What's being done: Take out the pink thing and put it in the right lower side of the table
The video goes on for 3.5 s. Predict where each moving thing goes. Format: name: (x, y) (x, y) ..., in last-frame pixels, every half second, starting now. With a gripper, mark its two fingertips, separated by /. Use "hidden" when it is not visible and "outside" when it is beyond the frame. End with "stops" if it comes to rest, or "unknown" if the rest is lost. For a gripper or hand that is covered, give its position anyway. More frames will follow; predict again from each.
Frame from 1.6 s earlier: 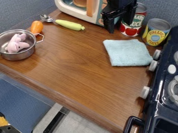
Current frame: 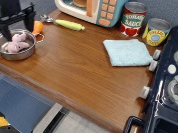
pink plush pig: (17, 43) (18, 43) (20, 42) (23, 40) (46, 39) (77, 47) (109, 83) (124, 99)
silver metal pot: (16, 45) (16, 45) (18, 46) (20, 46) stops
black robot gripper: (10, 41)/(31, 32) (4, 44)/(24, 37) (10, 41)/(24, 36) (16, 38)/(24, 35) (39, 35)/(46, 33) (70, 42)/(77, 41) (104, 77)/(113, 77) (118, 95)/(129, 95)

